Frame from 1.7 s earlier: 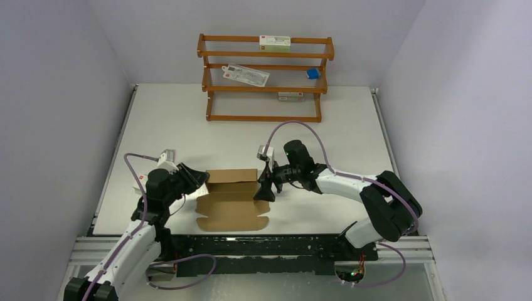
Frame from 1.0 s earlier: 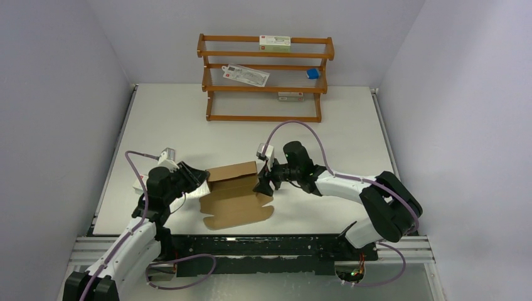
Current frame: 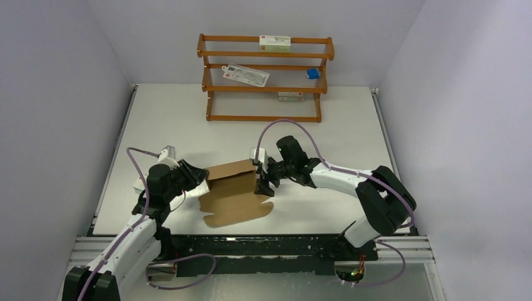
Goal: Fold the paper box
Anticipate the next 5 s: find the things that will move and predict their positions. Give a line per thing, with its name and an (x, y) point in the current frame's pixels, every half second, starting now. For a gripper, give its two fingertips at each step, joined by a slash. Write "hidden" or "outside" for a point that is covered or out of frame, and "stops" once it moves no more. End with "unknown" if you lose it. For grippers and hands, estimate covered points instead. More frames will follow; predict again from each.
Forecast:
brown cardboard box: (234, 193) (236, 192) (238, 191) (238, 191) (237, 192) (236, 193) (237, 195) (238, 195) (240, 194) (245, 194) (247, 194)
robot's left gripper: (205, 173)/(208, 171) (204, 173)/(208, 172) (204, 173)/(208, 171) (204, 173)/(209, 171) (204, 173)/(209, 171) (205, 172)/(209, 170) (207, 173)/(211, 172) (207, 174)/(212, 172) (210, 175)/(214, 174) (214, 177)/(217, 176) (214, 182)/(218, 180)
robot's right gripper: (253, 193)/(255, 174) (255, 188)/(258, 168) (262, 179)/(267, 157) (272, 156)/(284, 139) (267, 168)/(276, 151) (262, 183)/(269, 165) (253, 184)/(258, 166) (253, 177)/(258, 168) (254, 171)/(259, 165) (257, 167)/(261, 164) (257, 164)/(259, 163)

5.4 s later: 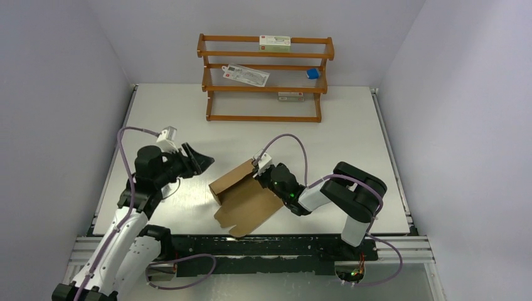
robot's left gripper: (204, 161)/(213, 159) (224, 167)/(235, 165) (241, 170)/(251, 169) (243, 170)/(252, 169) (244, 169)/(253, 168) (241, 162)/(254, 162) (228, 160)/(245, 162) (237, 163)/(255, 170) (244, 170)/(257, 177) (243, 172)/(247, 176) (240, 168)/(240, 168)
robot's right gripper: (253, 168)/(255, 166) (247, 173)/(248, 172) (247, 173)/(248, 171) (250, 171)/(252, 170) (251, 170)/(252, 169) (249, 174)/(259, 167) (253, 174)/(273, 163) (279, 165)/(303, 166) (293, 167)/(316, 170) (298, 165)/(321, 170) (300, 164)/(322, 169)

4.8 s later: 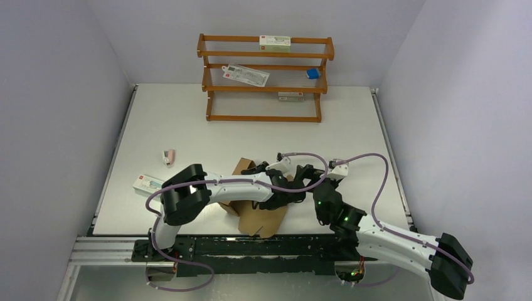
brown cardboard box: (254, 198) (242, 184) (230, 183) (231, 184) (233, 185) (236, 187) (243, 186) (249, 174) (245, 170) stops
robot's left gripper: (243, 171)/(243, 172) (222, 163)/(222, 163) (217, 175)/(217, 175) (215, 175)/(223, 172) (196, 149)/(219, 147) (178, 150)/(204, 151) (161, 148)/(188, 146) (159, 147)/(185, 144) (168, 146)/(193, 146) (181, 144)/(204, 149) (185, 139)/(207, 148)
robot's right gripper: (300, 165)/(322, 170) (299, 161)/(322, 165) (279, 159)/(303, 156) (254, 159)/(277, 150) (237, 167)/(260, 155) (238, 168)/(250, 160) (249, 163)/(249, 163) (243, 161)/(243, 160) (239, 153)/(239, 145) (259, 147)/(268, 127) (273, 155)/(285, 137)

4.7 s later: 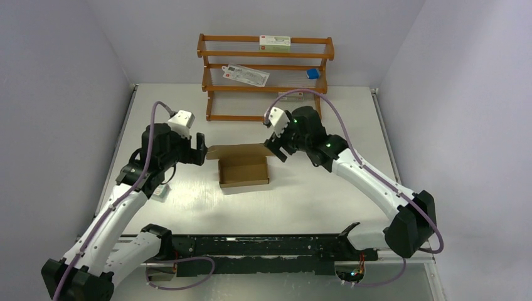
robot's left gripper: (184, 142)/(206, 148) (190, 137)/(211, 149) (201, 143)/(215, 157) (206, 148)/(215, 157) (211, 152)/(214, 156) (214, 155)/(214, 155) (217, 156)/(217, 156) (220, 157)/(220, 157) (225, 157)/(225, 157) (226, 165)/(228, 165) (225, 169)/(228, 169)
robot's right gripper: (271, 149)/(283, 131) (272, 154)/(283, 137) (269, 156)/(274, 144) (269, 153)/(271, 149) (270, 152)/(271, 149) (269, 152)/(269, 151) (269, 151)/(269, 151) (269, 151)/(269, 151) (271, 155)/(271, 155) (273, 164)/(273, 164) (268, 165)/(275, 165)

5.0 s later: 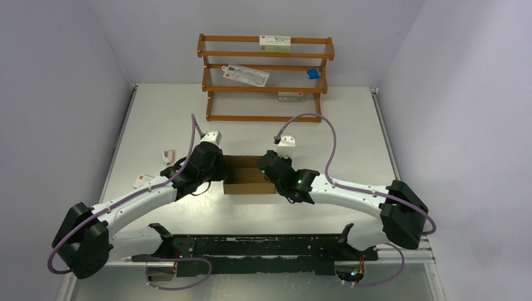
brown cardboard box: (249, 175) (246, 180) (247, 183) (247, 185) (247, 185) stops
robot's left gripper: (225, 169)/(228, 169) (219, 176)/(225, 176) (212, 174)/(223, 174) (198, 161)/(215, 161) (211, 161)/(226, 162) (212, 178)/(225, 179) (214, 186)/(226, 186) (217, 191)/(227, 191) (222, 187)/(231, 187) (211, 175)/(230, 175) (209, 179)/(228, 177)
robot's right gripper: (268, 165)/(275, 165) (262, 169)/(283, 169) (260, 167)/(284, 164) (261, 164)/(284, 161) (259, 166)/(281, 162) (262, 177)/(284, 173) (262, 182)/(282, 179) (263, 188)/(280, 185) (265, 188)/(278, 185) (265, 187)/(282, 178) (257, 197)/(273, 180)

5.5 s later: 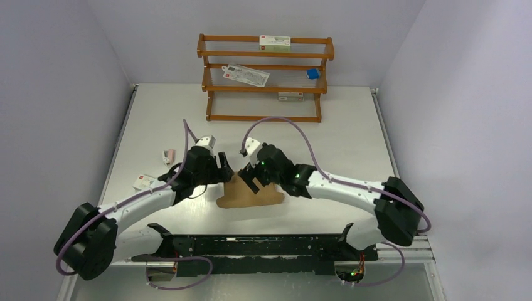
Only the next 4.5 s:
brown cardboard box: (249, 189) (249, 189) (249, 189) (245, 171) (274, 158) (272, 156) (266, 155) (264, 155) (256, 155) (240, 155)
robot's left gripper: (217, 173)/(233, 172) (225, 169)/(240, 169) (215, 171)/(230, 169) (207, 179)/(222, 175) (210, 186)/(225, 182) (211, 180)/(227, 176) (208, 174)/(224, 170) (212, 168)/(228, 163) (214, 161)/(230, 156) (214, 169)/(227, 164)
robot's right gripper: (247, 180)/(262, 163) (256, 170)/(269, 159) (265, 171)/(270, 168) (271, 174)/(271, 174) (273, 173)/(280, 173) (285, 158)/(296, 161) (272, 152)/(283, 151) (284, 151)/(298, 157) (267, 153)/(277, 155) (250, 158)/(259, 156)

